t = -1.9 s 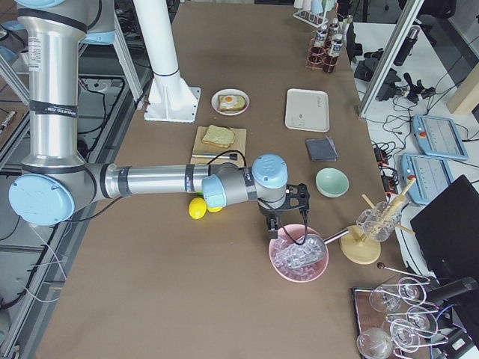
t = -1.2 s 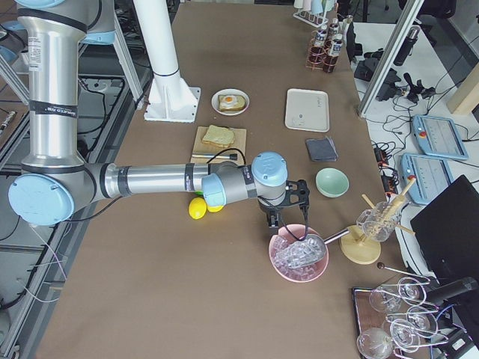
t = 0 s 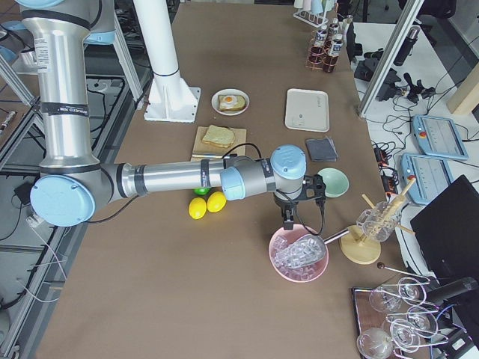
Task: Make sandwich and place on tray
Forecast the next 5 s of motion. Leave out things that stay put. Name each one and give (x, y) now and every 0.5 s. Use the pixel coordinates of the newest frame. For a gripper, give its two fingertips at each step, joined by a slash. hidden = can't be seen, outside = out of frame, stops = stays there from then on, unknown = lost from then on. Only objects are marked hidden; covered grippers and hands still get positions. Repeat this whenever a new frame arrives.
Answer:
robot's left gripper: outside outside outside outside outside outside outside outside outside/(277, 3) (278, 14)/(277, 18) (269, 34)/(269, 37)
robot's right gripper: (285, 200)/(287, 224) (286, 195)/(290, 219) (287, 193)/(291, 217) (288, 193)/(293, 216) (290, 192)/(294, 216) (291, 193)/(296, 216) (291, 191)/(297, 214) (293, 179)/(299, 202) (293, 154)/(299, 175) (282, 134)/(284, 155) (258, 127)/(258, 147)

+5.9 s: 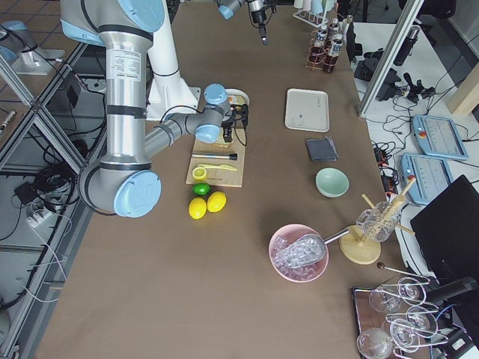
slice of bread: (219, 136) (219, 136) (219, 136) (219, 136) (219, 135) (220, 131) (225, 122) (229, 113) (232, 103) (232, 100) (231, 99)
robot's right gripper: (230, 124)/(230, 140) (221, 128)/(221, 141) (218, 134)/(218, 146) (218, 138)/(218, 146) (218, 139)/(218, 147) (220, 138)/(220, 139) (228, 126)/(228, 127) (239, 103)/(239, 104) (236, 98)/(236, 99) (232, 98)/(233, 99) (232, 102)/(233, 105)

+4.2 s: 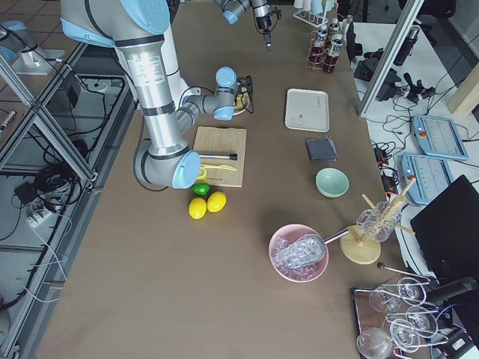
slice of bread: (233, 100) (232, 100) (231, 99) (231, 99) (231, 99) (231, 99) (231, 99) (232, 98) (232, 98) (233, 98) (242, 93)
white plate with egg toast: (231, 102) (231, 102) (231, 102) (231, 102) (231, 102) (231, 102) (231, 102) (231, 102) (231, 102) (232, 101) (240, 96)
robot's left gripper: (269, 47)/(269, 50) (269, 46)/(269, 50) (269, 46)/(269, 50) (270, 47)/(270, 51) (266, 53)/(267, 56) (250, 70)/(251, 72) (239, 81)/(239, 84) (232, 88)/(232, 91) (230, 91)/(230, 92) (233, 91)/(233, 91) (240, 84)/(240, 84)
robot's right gripper: (235, 97)/(235, 98) (232, 100)/(232, 101) (232, 99)/(233, 107) (237, 92)/(239, 108) (252, 94)/(252, 111) (266, 104)/(266, 121) (268, 111)/(268, 129) stops

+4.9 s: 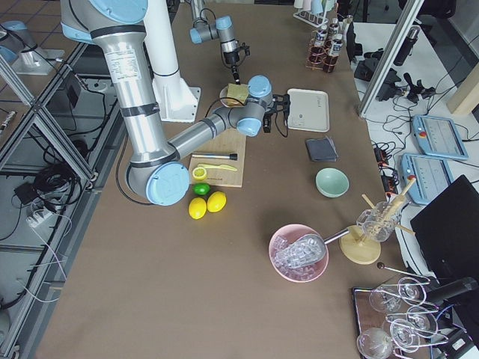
slice of bread: (239, 93) (264, 92) (289, 92) (303, 96) (311, 100) stops
white plate with egg toast: (237, 96) (262, 96) (287, 95) (302, 99) (310, 102) stops
robot's left gripper: (239, 85)/(239, 85) (255, 79)/(255, 79) (277, 84)/(277, 84) (293, 91)/(293, 91) (298, 92)/(299, 92) (296, 92)/(299, 94) (296, 84)/(303, 87) (294, 75)/(301, 78) (284, 62)/(290, 64) (282, 52)/(287, 55) (287, 20)/(288, 27)
robot's right gripper: (269, 112)/(269, 130) (269, 111)/(268, 129) (269, 111)/(268, 129) (269, 111)/(269, 129) (271, 112)/(270, 130) (271, 112)/(270, 130) (273, 111)/(272, 129) (277, 106)/(276, 125) (282, 109)/(281, 128) (285, 150)/(285, 170) (282, 200)/(287, 221)

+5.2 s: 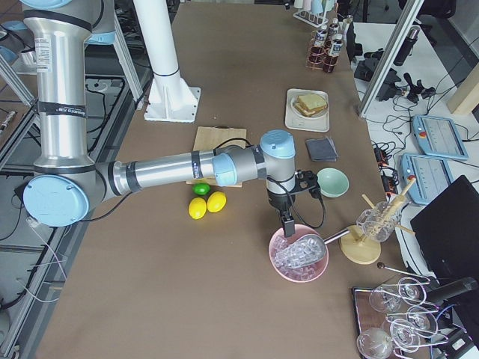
robot's left gripper: (287, 1)/(287, 8) outside outside stops
robot's right gripper: (280, 213)/(287, 235) (272, 213)/(278, 238) (266, 217)/(270, 243) (266, 217)/(270, 243) (267, 216)/(272, 242) stops

